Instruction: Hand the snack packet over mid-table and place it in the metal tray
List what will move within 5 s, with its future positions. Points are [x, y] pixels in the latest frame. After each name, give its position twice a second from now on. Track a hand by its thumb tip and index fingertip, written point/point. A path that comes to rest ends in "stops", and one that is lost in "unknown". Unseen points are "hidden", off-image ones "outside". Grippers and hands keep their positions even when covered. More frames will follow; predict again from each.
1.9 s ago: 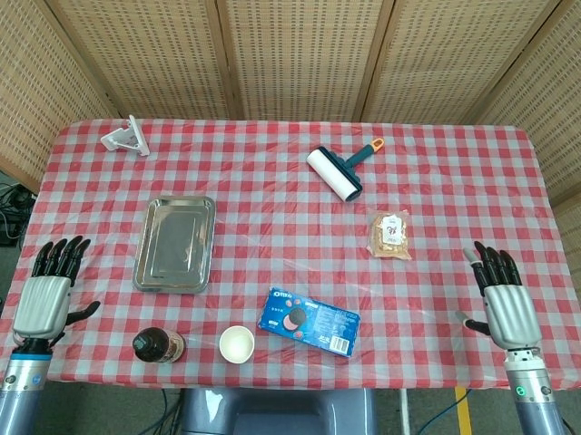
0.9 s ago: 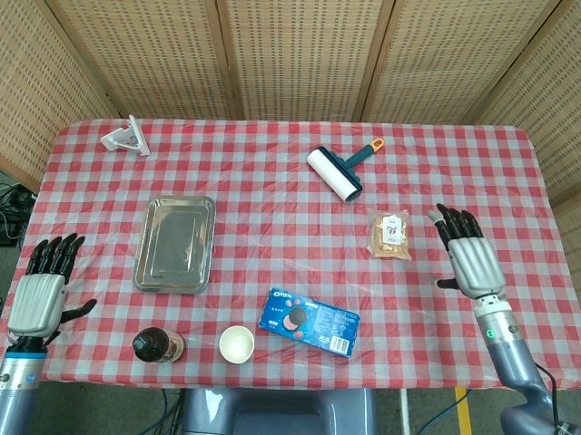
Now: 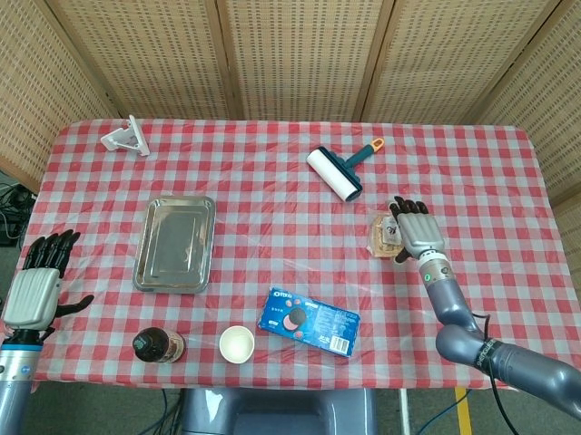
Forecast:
clear snack packet: [389, 235] [389, 235] [389, 235] [388, 243] [374, 235] [336, 218] [296, 214] [285, 230] stops
left robot hand: [93, 296]/[79, 233] [93, 296]/[78, 233] [92, 296]/[77, 232] [92, 296]/[77, 232] [91, 296]/[76, 231] [89, 295]/[72, 230] [87, 294]/[69, 228] [85, 293]/[67, 228] [87, 293]/[68, 228] [95, 296]/[81, 231] [104, 291]/[94, 226]
right robot hand: [397, 260]/[390, 202] [393, 259]/[389, 205] [393, 265]/[389, 209] [390, 261]/[387, 217] [377, 251]/[372, 208] [339, 234]/[331, 189] [303, 223]/[290, 174] [315, 223]/[299, 165] [367, 230]/[359, 167] [429, 259]/[432, 195] [454, 287]/[464, 225]

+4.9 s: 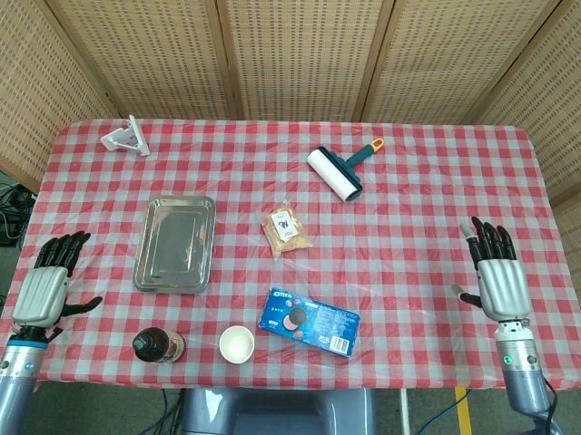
clear snack packet: [285, 230] [285, 230] [285, 230] [285, 230] [285, 230] [284, 231] [275, 227] [237, 209] [188, 229] [180, 241] [175, 244]
left robot hand: [101, 298]/[90, 234] [115, 262]/[110, 194] [179, 226]/[188, 160] [237, 229]/[260, 172] [263, 245]/[293, 196] [270, 248]/[298, 208] [262, 240]/[285, 207] [221, 224]/[242, 187] [172, 244]/[190, 206] [164, 256]/[185, 212] [160, 256]/[180, 199]
right robot hand: [453, 287]/[461, 226] [460, 286]/[474, 223] [467, 282]/[486, 218] [477, 280]/[500, 216] [486, 277]/[516, 213] [492, 276]/[526, 211] [492, 277]/[526, 211] [493, 277]/[526, 213] [483, 281]/[512, 215] [480, 282]/[508, 217] [478, 282]/[505, 217]

